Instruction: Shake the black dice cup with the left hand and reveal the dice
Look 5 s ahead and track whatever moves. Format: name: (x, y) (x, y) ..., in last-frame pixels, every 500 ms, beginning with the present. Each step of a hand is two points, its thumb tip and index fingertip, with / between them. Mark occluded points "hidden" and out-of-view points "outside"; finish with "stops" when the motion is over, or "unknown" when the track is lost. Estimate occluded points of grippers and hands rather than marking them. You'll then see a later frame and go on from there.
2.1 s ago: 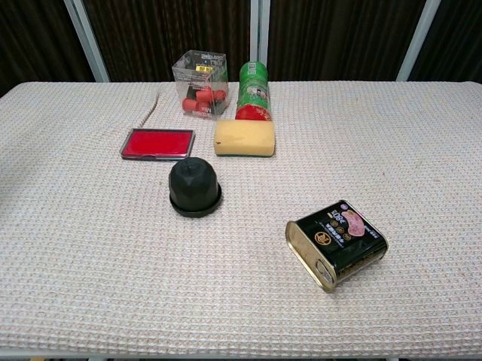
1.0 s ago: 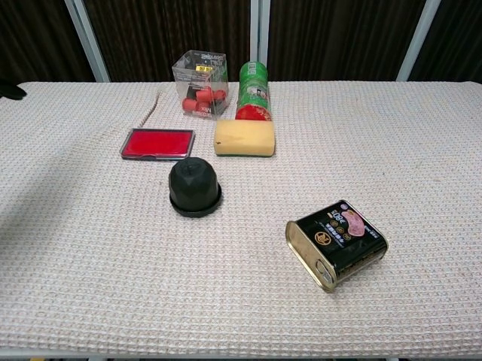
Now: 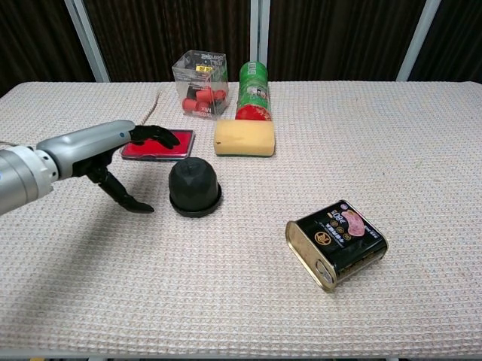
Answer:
black dice cup cover: (194, 184) (194, 184) (194, 184) (194, 184) (195, 183) (198, 183) (195, 169) (162, 118) (91, 53) hidden (125, 64)
black dice cup base tray: (196, 197) (196, 197) (196, 197) (196, 197) (197, 196) (200, 196) (198, 182) (166, 132) (97, 68) hidden (130, 81)
left robot hand: (154, 210)/(179, 144) (183, 211)/(207, 149) (191, 220)/(215, 159) (191, 221)/(215, 160) (194, 216)/(216, 162) (197, 215)/(216, 168) (196, 201)/(209, 152) (165, 154)/(177, 102) (95, 89)/(105, 39) outside (125, 102)/(139, 44)

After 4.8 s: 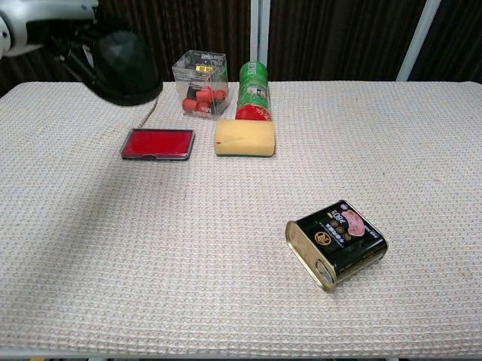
black dice cup cover: (125, 64) hidden (136, 137) (191, 105) (136, 25) (201, 58) (149, 85) (189, 86) (115, 64) (182, 111) (136, 94)
black dice cup base tray: (130, 81) hidden (140, 153) (195, 121) (142, 42) (206, 75) (153, 99) (192, 102) (118, 78) (185, 126) (140, 108)
left robot hand: (125, 102)/(139, 44) outside (134, 174)/(152, 117) (190, 145)/(208, 81) (139, 64)/(151, 9) (202, 102)/(222, 34) (149, 117)/(158, 68) (188, 124)/(209, 64) (115, 96)/(125, 48) (180, 150)/(202, 88) (135, 127)/(149, 74)

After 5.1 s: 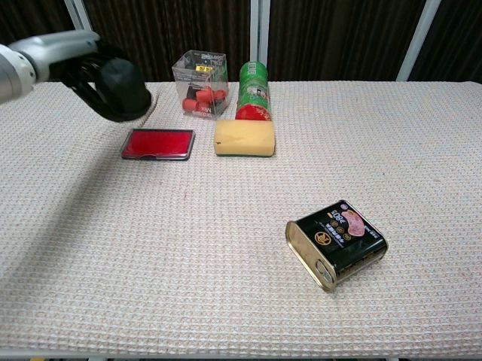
black dice cup cover: (121, 87) (155, 130) (143, 159) (142, 163) (137, 173) (145, 179) (145, 179) (144, 180) (144, 171) (115, 141) (102, 144)
black dice cup base tray: (125, 102) (160, 145) (148, 173) (146, 176) (141, 185) (148, 190) stops
left robot hand: (120, 119)/(133, 69) (154, 168)/(172, 107) (141, 194)/(161, 138) (140, 196)/(158, 144) (136, 203)/(154, 155) (139, 206)/(163, 153) (140, 202)/(163, 145) (139, 198)/(160, 146) (140, 185)/(158, 137) (112, 154)/(125, 108) (97, 144)/(114, 91)

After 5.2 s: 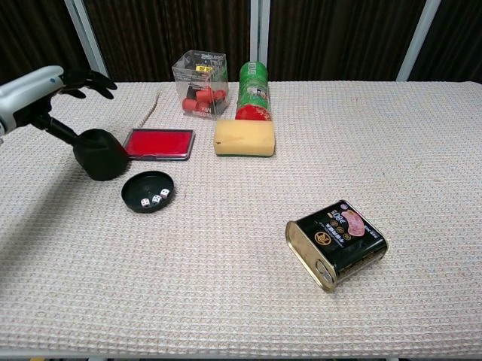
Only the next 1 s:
left robot hand: (94, 146)/(116, 88) (44, 113)/(45, 41) outside

